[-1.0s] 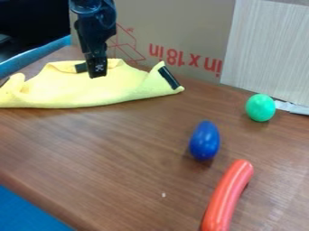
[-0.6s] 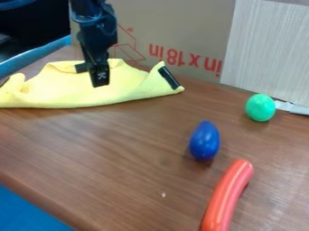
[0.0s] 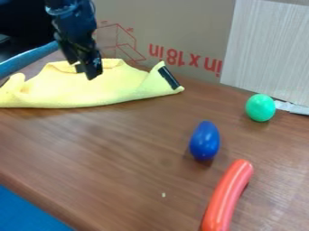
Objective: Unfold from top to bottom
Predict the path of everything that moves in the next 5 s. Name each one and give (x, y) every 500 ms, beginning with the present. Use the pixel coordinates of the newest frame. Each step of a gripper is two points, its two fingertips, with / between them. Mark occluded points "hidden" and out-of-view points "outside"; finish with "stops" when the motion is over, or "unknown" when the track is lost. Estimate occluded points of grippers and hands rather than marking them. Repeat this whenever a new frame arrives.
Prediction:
yellow cloth with black tape: (88, 86) (88, 86) (88, 86) (88, 86) (88, 86) (86, 92) (79, 109) (71, 128) (70, 133) (77, 118) (84, 103)
black robot gripper: (72, 63)/(93, 79) (65, 66)/(97, 73) (72, 76)/(104, 79) (77, 84)/(108, 84) (76, 90)/(106, 91) (71, 101)/(101, 104) (58, 119)/(87, 126) (44, 138)/(73, 149) (40, 142)/(69, 154) (52, 125)/(81, 133) (64, 110)/(94, 115)

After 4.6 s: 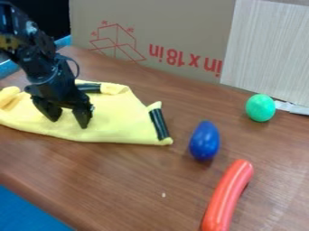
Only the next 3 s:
yellow cloth with black tape: (79, 115) (86, 100) (93, 85) (96, 81) (100, 93) (100, 103) (100, 114)
black robot gripper: (54, 121)/(84, 128) (67, 108)/(96, 112) (79, 94)/(109, 95) (84, 90)/(113, 90) (90, 104)/(121, 104) (88, 114)/(120, 116) (86, 125)/(119, 127)

